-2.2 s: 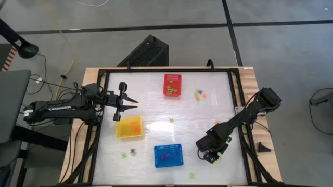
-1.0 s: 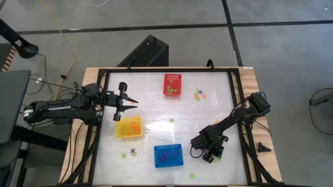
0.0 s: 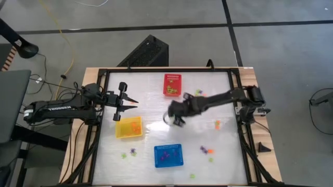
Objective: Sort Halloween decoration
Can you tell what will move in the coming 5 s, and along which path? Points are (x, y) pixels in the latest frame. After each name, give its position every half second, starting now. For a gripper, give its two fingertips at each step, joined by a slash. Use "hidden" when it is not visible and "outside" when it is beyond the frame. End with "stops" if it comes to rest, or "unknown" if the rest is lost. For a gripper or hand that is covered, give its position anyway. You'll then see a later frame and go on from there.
robot's left gripper: (138, 102)/(137, 106) (138, 103)/(137, 106) (138, 103)/(137, 107) (139, 104)/(138, 108) (165, 108)/(165, 111) (179, 120)/(179, 123) (175, 118)/(175, 121) (174, 118)/(174, 120) (176, 116)/(175, 119) (173, 118)/(172, 121) (174, 119)/(174, 122)
robot's right gripper: (177, 105)/(177, 105) (174, 84)/(176, 82) (182, 108)/(183, 104) (187, 113)/(188, 109) (193, 99)/(194, 95) (194, 102)/(195, 98) (191, 101)/(192, 97) (192, 98)/(193, 94) stops

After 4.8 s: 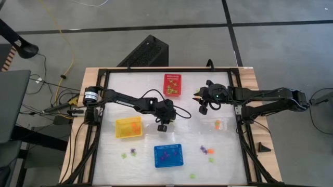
robot's left gripper: (174, 118)/(173, 121) (173, 120)/(172, 123) (172, 120)/(172, 121) (177, 113)/(177, 113) (175, 89)/(175, 89) (165, 86)/(166, 91) (143, 101)/(144, 106) (134, 111)/(136, 116) (134, 114)/(135, 119) (134, 105)/(135, 109) (134, 99)/(135, 103)
robot's right gripper: (193, 98)/(194, 95) (193, 98)/(194, 95) (193, 98)/(194, 95) (193, 98)/(194, 95) (193, 98)/(194, 95) (193, 98)/(194, 95) (193, 100)/(194, 96) (191, 104)/(192, 100) (191, 104)/(192, 101) (189, 103)/(190, 99) (188, 105)/(189, 101)

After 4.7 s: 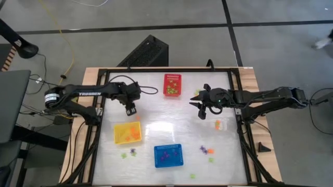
robot's left gripper: (133, 102)/(134, 106) (134, 99)/(136, 103) (134, 98)/(136, 102) (134, 99)/(135, 103) (134, 101)/(135, 105) (133, 100)/(135, 104) (138, 106)/(139, 110) (140, 114)/(140, 118) (136, 99)/(138, 103) (135, 99)/(136, 103) (133, 97)/(135, 101)

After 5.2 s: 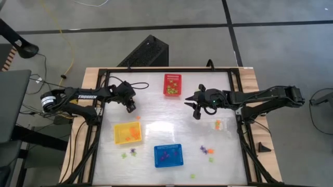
robot's left gripper: (132, 100)/(134, 103) (134, 102)/(134, 102) (149, 96)/(149, 96) (153, 106)/(153, 106) (146, 133)/(146, 133) (142, 133)/(142, 133) (133, 130)/(134, 131) (130, 128)/(131, 131) (160, 135)/(159, 139) (199, 146)/(198, 151) (205, 146)/(204, 150)
robot's right gripper: (184, 103)/(185, 99) (184, 103)/(185, 99) (183, 102)/(184, 98) (183, 110)/(184, 106) (185, 117)/(185, 112) (187, 119)/(187, 114) (188, 121)/(188, 116) (191, 126)/(191, 121) (200, 126)/(199, 121) (205, 124)/(205, 119) (204, 123)/(205, 118)

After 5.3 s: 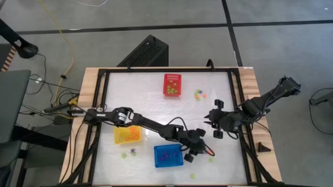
purple toy spider: hidden (202, 149) (202, 149) hidden hidden hidden (169, 158) stops
robot's left gripper: (207, 148)/(205, 152) (205, 147)/(204, 151) (204, 146)/(203, 150) (203, 147)/(202, 149) (199, 132)/(199, 132) (172, 141)/(172, 141) (170, 158)/(170, 159) (171, 153)/(170, 158) (144, 149)/(143, 154) (126, 154)/(126, 158) (126, 154)/(126, 158)

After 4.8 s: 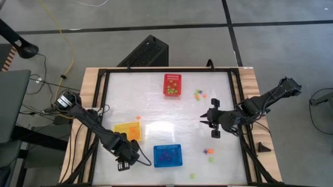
robot's left gripper: (126, 153)/(126, 158) (126, 156)/(126, 161) (127, 155)/(127, 160) (124, 156)/(124, 156) (138, 152)/(138, 152) (168, 116)/(168, 116) (174, 83)/(174, 83) (174, 80)/(175, 82) (189, 106)/(189, 110) (202, 145)/(201, 151) (215, 150)/(214, 155)

